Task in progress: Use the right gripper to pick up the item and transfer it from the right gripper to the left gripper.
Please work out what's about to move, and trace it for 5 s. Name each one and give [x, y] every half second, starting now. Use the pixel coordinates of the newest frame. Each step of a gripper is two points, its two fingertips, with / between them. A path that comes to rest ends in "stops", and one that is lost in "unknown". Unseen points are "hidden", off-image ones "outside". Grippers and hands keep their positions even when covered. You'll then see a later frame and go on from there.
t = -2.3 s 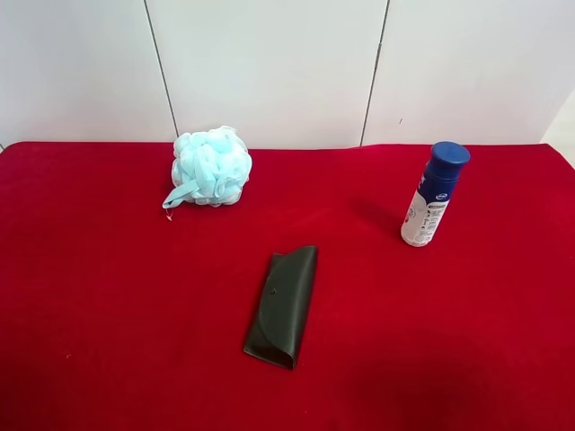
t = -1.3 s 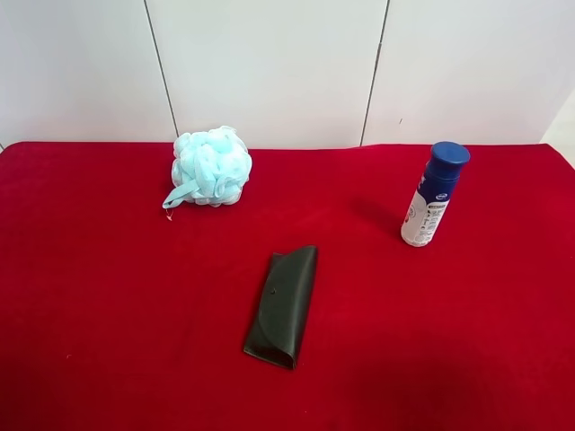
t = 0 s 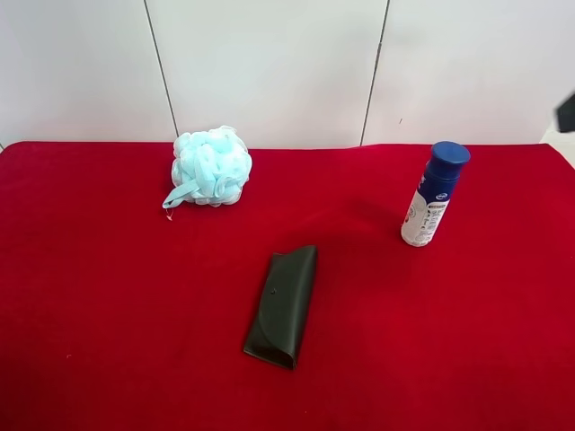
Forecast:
blue and white drink bottle: [434, 195] [434, 195] [434, 195] [434, 195] [434, 195] [433, 195] [439, 181] [431, 157] [374, 162] [288, 180] [244, 181]
right gripper: [559, 128]/[573, 144] [480, 118]/[564, 129] [434, 150]/[511, 156] [408, 173]/[479, 172] [408, 184]/[465, 181] [417, 186]/[458, 184] [426, 172]/[462, 172] [417, 148]/[456, 149] [357, 150]/[399, 150] [271, 163]/[319, 164] [230, 157]/[281, 164]

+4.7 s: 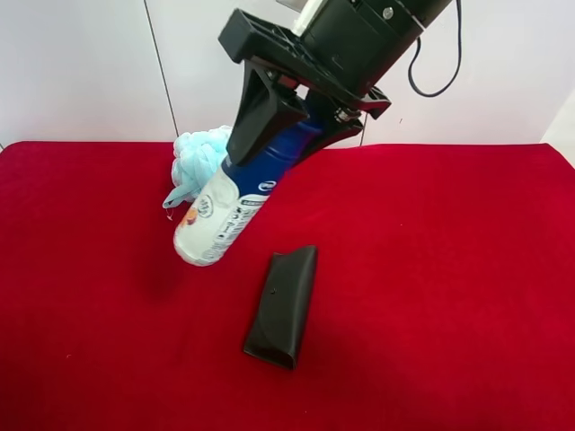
blue and white drink bottle: [248, 184] [240, 178] [217, 175] [204, 168] [191, 161] [178, 155] [180, 157] stops
left gripper: outside outside outside outside [174, 251]/[146, 148] [187, 247]/[157, 144] [178, 220]/[160, 162] [177, 224]/[160, 164] stops
right gripper: [234, 160]/[284, 166] [227, 156]/[278, 162] [205, 146]/[257, 158] [193, 139]/[247, 153] [181, 131]/[237, 148] [168, 119]/[226, 139] [168, 120]/[228, 139] [166, 122]/[237, 140] [163, 125]/[245, 141] [176, 129]/[262, 137] [207, 126]/[292, 125]

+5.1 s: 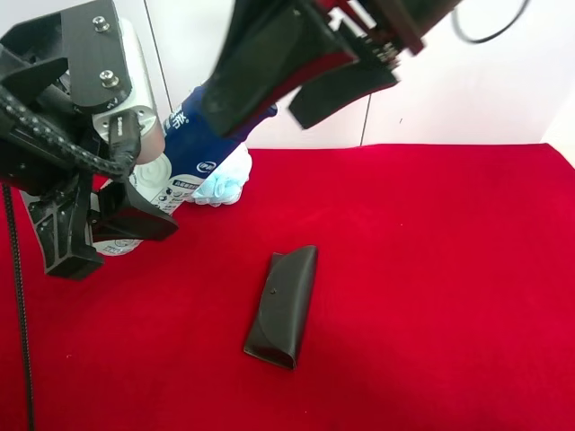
blue and white drink bottle: [180, 162] [180, 162] [180, 162] [179, 163] [179, 162] [181, 159] [186, 151] [156, 148] [83, 166] [55, 215] [76, 245]
left gripper: [176, 228]/[159, 168] [176, 228]/[159, 168] [176, 228]/[159, 168] [175, 229]/[158, 169] [176, 228]/[159, 168] [178, 226]/[160, 165] [183, 219]/[163, 159] [160, 210]/[130, 160] [99, 212]/[59, 184] [76, 249]/[29, 235] [95, 274]/[50, 265]
right gripper: [214, 126]/[299, 122] [309, 153]/[461, 139] [521, 374]/[548, 254] outside outside outside outside outside outside outside outside

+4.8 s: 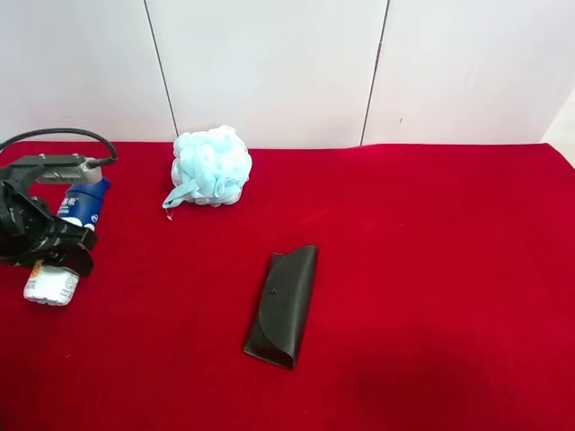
blue and white drink bottle: [70, 242] [82, 248] [84, 248] [92, 263] stops
left gripper: [89, 271]/[44, 260] [102, 277]/[57, 269] [106, 273]/[57, 267] [115, 260]/[47, 264] [82, 204]/[15, 207] outside outside outside outside outside outside

